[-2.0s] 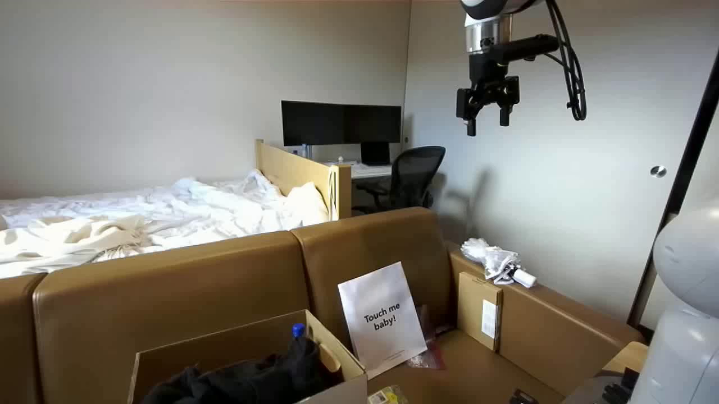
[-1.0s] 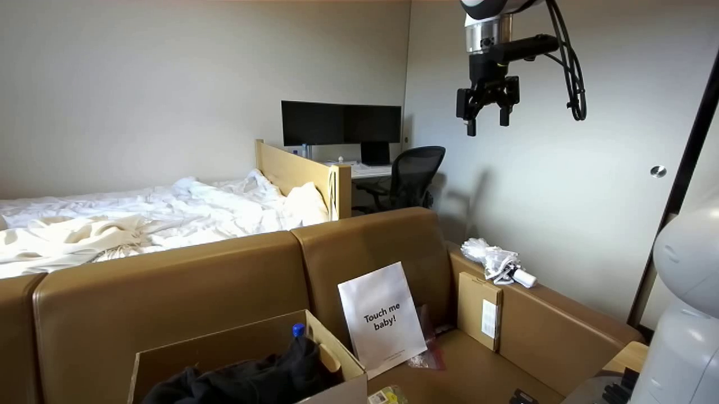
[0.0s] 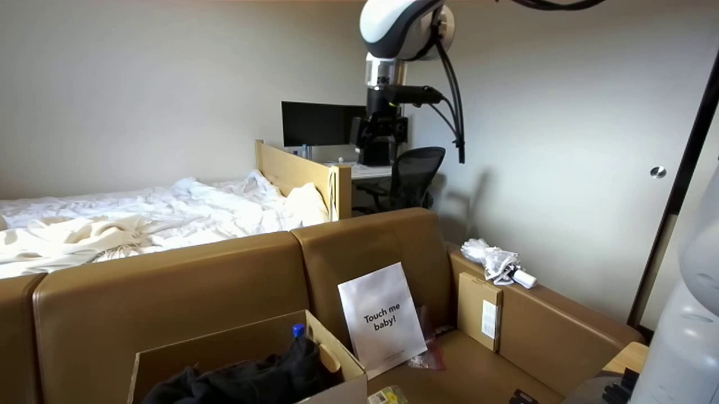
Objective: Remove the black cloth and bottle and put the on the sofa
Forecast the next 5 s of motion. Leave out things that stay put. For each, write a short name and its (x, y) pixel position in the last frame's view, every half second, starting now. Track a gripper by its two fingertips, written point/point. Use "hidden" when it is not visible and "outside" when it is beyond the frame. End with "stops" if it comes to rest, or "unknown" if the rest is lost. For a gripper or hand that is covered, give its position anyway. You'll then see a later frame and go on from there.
black cloth: (247, 380) (247, 380) (247, 380) (247, 380) (247, 380) (247, 380) (247, 380) (247, 380) (246, 378) (244, 374) (242, 355)
gripper: (394, 159)/(365, 163) (321, 207)/(290, 215) (280, 231)/(243, 241) (242, 302)/(198, 317) (232, 332)/(186, 349) (207, 351)/(145, 374) (244, 393)/outside (265, 373)/(222, 396) (244, 356)/(223, 360) (232, 347)/(229, 347) (226, 300)/(224, 300)

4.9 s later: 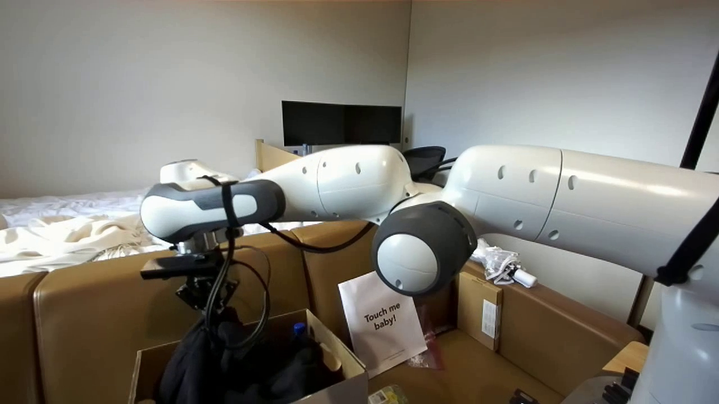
black cloth: (239, 366) (250, 326) (282, 283) (303, 253) (324, 224) (348, 200) (371, 177) (428, 218) (457, 277) (443, 365) (442, 370)
gripper: (220, 319)/(218, 320) (254, 232)/(252, 233) (304, 149)/(302, 151) (340, 102)/(338, 104) (365, 43)/(363, 45) (365, 44)/(364, 47) outside outside outside outside/(404, 25) (345, 94)/(318, 115)

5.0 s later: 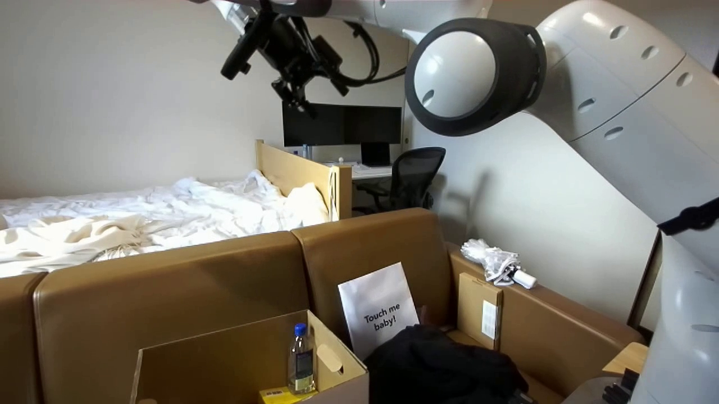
gripper: (345, 94)/(318, 115) (280, 179)/(256, 190) (257, 261)/(245, 260) (251, 275)/(238, 272) (233, 386)/(223, 376) outside outside/(256, 385) (273, 362)/(290, 342) (279, 366)/(302, 345) (286, 383)/(311, 358) (296, 360)/(312, 333)

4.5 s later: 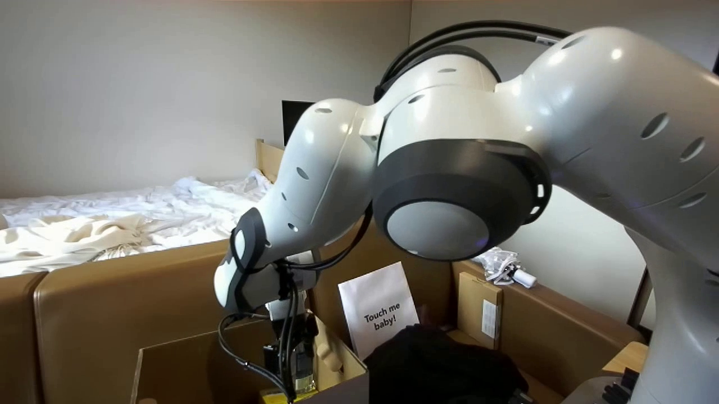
open cardboard box: (250, 370) (253, 370) (256, 370) (259, 370) stops
gripper: (286, 383)/(311, 358) (295, 363)/(313, 336) (285, 341)/(301, 318) (298, 340)/(320, 320) (294, 351)/(318, 331) (302, 348)/(326, 330) (294, 337)/(319, 319) (290, 335)/(314, 321) (292, 333)/(305, 326) (301, 327)/(303, 327) (295, 343)/(304, 339)

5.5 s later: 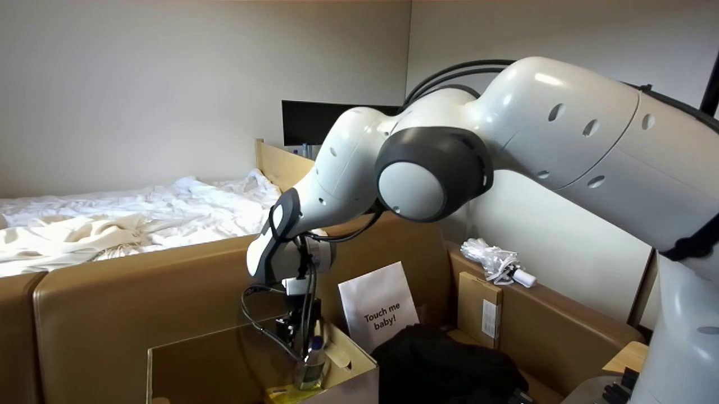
clear bottle with blue cap: (312, 365) (312, 365) (315, 365) (315, 365) (315, 365) (311, 362) (310, 329) (318, 302) (328, 279) (349, 250) (377, 224)
gripper: (292, 354)/(311, 340) (296, 350)/(317, 330) (305, 357)/(327, 339) (309, 356)/(327, 341) (320, 347)/(328, 340) (317, 349)/(325, 342) (315, 308)/(321, 301) (317, 276)/(323, 270) (327, 250)/(332, 245) (344, 218)/(350, 213) (375, 200)/(382, 196)

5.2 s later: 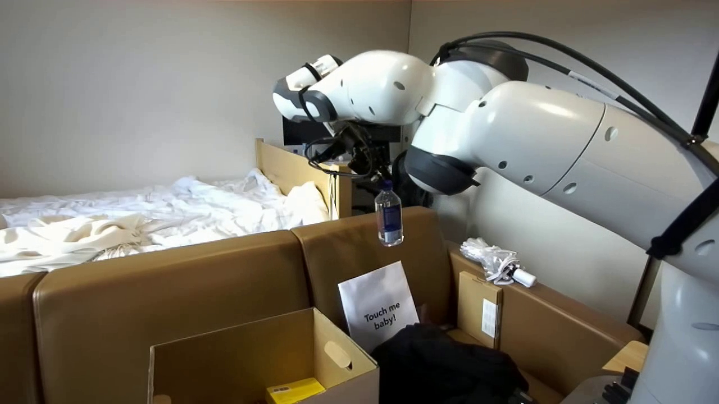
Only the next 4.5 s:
clear bottle with blue cap: (389, 214) (412, 196) (449, 218) (474, 238) (487, 244) (498, 241) (525, 242) (565, 249) (592, 252) (605, 255)
gripper: (386, 188)/(393, 184) (411, 171)/(419, 167) (443, 192)/(453, 189) (486, 222)/(497, 219) (481, 222)/(491, 218) (496, 217)/(507, 214) (523, 217)/(535, 216) (565, 224)/(579, 225) (597, 226)/(613, 228) (606, 221)/(622, 225)

